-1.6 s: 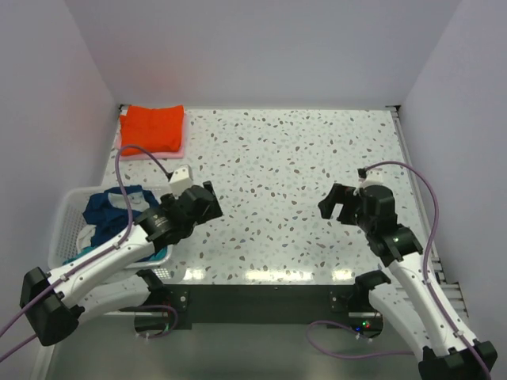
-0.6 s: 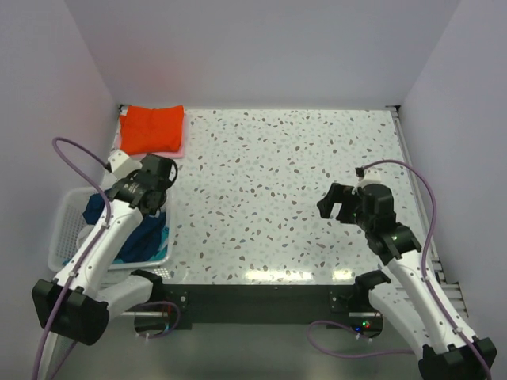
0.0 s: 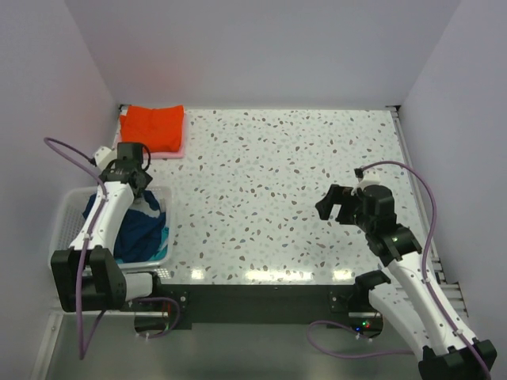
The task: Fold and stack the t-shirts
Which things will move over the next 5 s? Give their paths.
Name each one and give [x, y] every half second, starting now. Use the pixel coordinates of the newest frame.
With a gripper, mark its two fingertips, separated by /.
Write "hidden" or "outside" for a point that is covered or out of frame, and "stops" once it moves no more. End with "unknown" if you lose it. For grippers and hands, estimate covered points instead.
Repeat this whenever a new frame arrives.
navy blue printed t-shirt: [127, 222] [130, 222] [134, 208] [157, 161] [232, 162] [282, 185] [290, 194] stops
robot's left gripper: [127, 199]/[139, 184] [134, 193]/[134, 192] [122, 169]/[122, 168] [122, 105]/[122, 105] [238, 110]/[238, 110] [296, 158]/[297, 158] [273, 157]/[298, 163] [226, 169]/[250, 166] [241, 185]/[257, 184] [260, 182]/[260, 182] [251, 187]/[251, 187]
robot's right gripper: [318, 204]/[342, 206] [318, 204]/[342, 206] [318, 204]/[343, 206] [323, 202]/[349, 205] [338, 199]/[365, 206] [342, 200]/[368, 208] [341, 201]/[367, 209] [338, 201]/[365, 209] [340, 203]/[367, 212] [341, 203]/[369, 212] [326, 186]/[350, 196]

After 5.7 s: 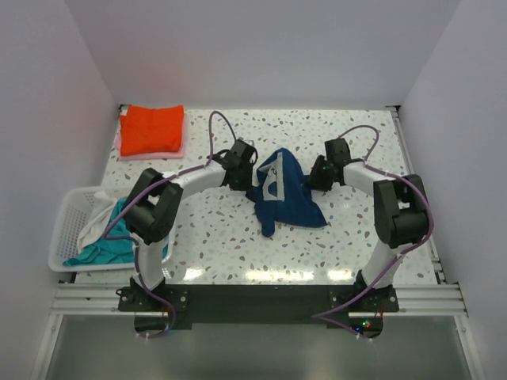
navy blue printed t-shirt: [286, 193] [284, 187] [290, 154] [293, 160] [278, 174] [283, 160] [289, 175] [288, 200] [285, 212] stops
robot's left gripper: [249, 189]/[249, 189] [242, 174]/[242, 174] [209, 118]/[209, 118] [131, 115]/[131, 115] [147, 115]/[147, 115] [136, 103]/[136, 103] [73, 80]/[73, 80] [181, 64]/[181, 64] [211, 141]/[235, 141] [216, 162]/[243, 158] [235, 151]/[261, 150]
robot's right gripper: [306, 184]/[311, 187] [316, 171]/[316, 171] [360, 125]/[360, 125] [420, 137]/[420, 137] [396, 130]/[396, 130] [415, 117]/[415, 117] [489, 114]/[489, 114] [410, 84]/[410, 84] [337, 139]/[364, 140] [322, 147]/[348, 150] [312, 227]/[336, 235]

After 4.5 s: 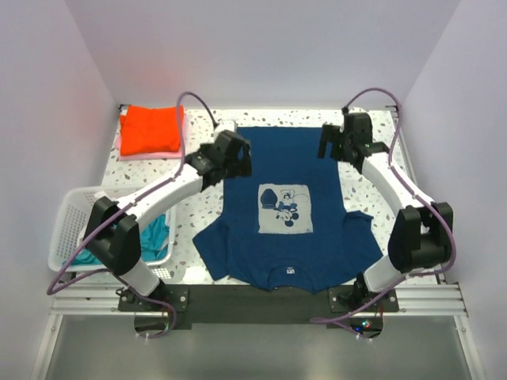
navy blue printed t-shirt: [286, 211] [286, 211] [288, 207] [287, 205] [286, 187] [285, 180] [285, 180] [287, 178] [293, 175] [297, 174] [297, 174]
robot's left gripper: [218, 169]/[245, 166] [236, 148]/[261, 147] [233, 153]/[256, 153] [214, 188]/[238, 185] [223, 214]/[248, 208] [224, 199]/[249, 192] [206, 205]/[231, 196] [206, 209]/[231, 200] [207, 215]/[232, 207] [206, 238]/[223, 231] [216, 233]/[216, 233]
robot's right gripper: [321, 152]/[347, 156] [313, 230]/[337, 239] [317, 234]/[342, 244] [322, 190]/[345, 198] [303, 134]/[324, 138] [294, 127]/[315, 131] [308, 178]/[331, 182] [312, 192]/[335, 198] [334, 178]/[356, 189] [337, 176]/[359, 187] [342, 179]/[365, 192]

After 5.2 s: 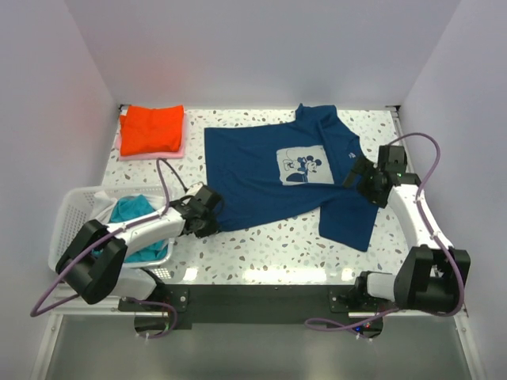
navy blue printed t-shirt: [297, 174] [295, 174] [292, 174] [292, 174] [292, 175] [292, 181] [292, 184] [291, 182] [290, 177] [290, 173] [290, 170]
robot's left gripper: [213, 231]/[213, 231] [201, 225]/[201, 225] [201, 224]/[201, 224] [202, 222]/[202, 222] [202, 223]/[202, 223] [198, 230]/[198, 230] [197, 232]/[197, 232] [201, 215]/[201, 215] [198, 204]/[198, 204] [198, 192]/[198, 192] [200, 182]/[200, 182]
robot's right gripper: [344, 186]/[367, 200] [339, 233]/[362, 250] [342, 241]/[360, 258] [351, 246]/[351, 247] [355, 237]/[355, 237] [362, 246]/[362, 246] [365, 247]/[365, 247] [364, 226]/[364, 226] [364, 200]/[364, 200] [361, 181]/[361, 181] [355, 170]/[355, 170]

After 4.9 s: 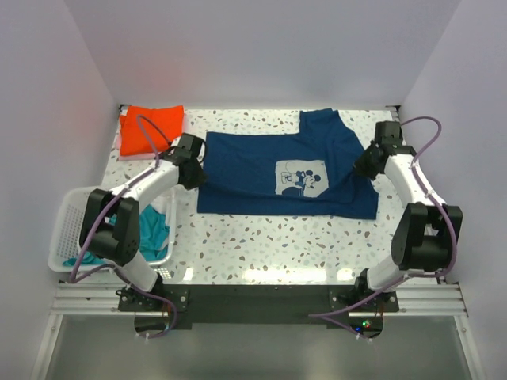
robot's left gripper: [200, 184]/[200, 184] [199, 185]/[199, 185] [198, 185]/[200, 184] [187, 181]/[209, 168] [202, 192]/[225, 181] [199, 200]/[223, 189] [198, 198]/[221, 187] stops
robot's right gripper: [355, 172]/[355, 172] [354, 161]/[354, 161] [351, 155]/[351, 155] [332, 145]/[351, 158] [334, 173]/[352, 184] [336, 180]/[346, 186] [340, 182]/[340, 182] [341, 182]/[342, 183] [341, 183]/[346, 186] [340, 184]/[340, 184] [339, 179]/[339, 179]

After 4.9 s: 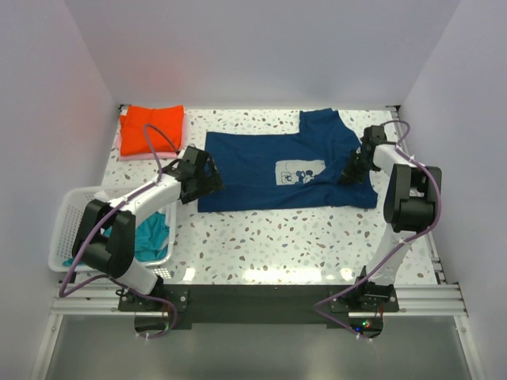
navy blue printed t-shirt: [290, 166] [290, 166] [290, 166] [290, 166] [290, 166] [290, 170] [290, 191] [290, 203] stops
robot's left gripper: [196, 198]/[219, 187] [196, 198]/[219, 187] [196, 199]/[220, 188] [198, 196]/[221, 186] [217, 190]/[240, 182] [216, 197]/[238, 188] [213, 218]/[236, 209] [204, 231]/[227, 221] [205, 187]/[230, 176] [203, 162]/[223, 154] [202, 167]/[213, 163]
robot's right gripper: [340, 182]/[340, 182] [332, 159]/[332, 159] [318, 149]/[318, 149] [306, 138]/[326, 147] [325, 171]/[347, 181] [329, 186]/[351, 196] [334, 210]/[356, 222] [335, 224]/[358, 239] [345, 188]/[370, 200] [341, 190]/[367, 200] [340, 192]/[366, 202]

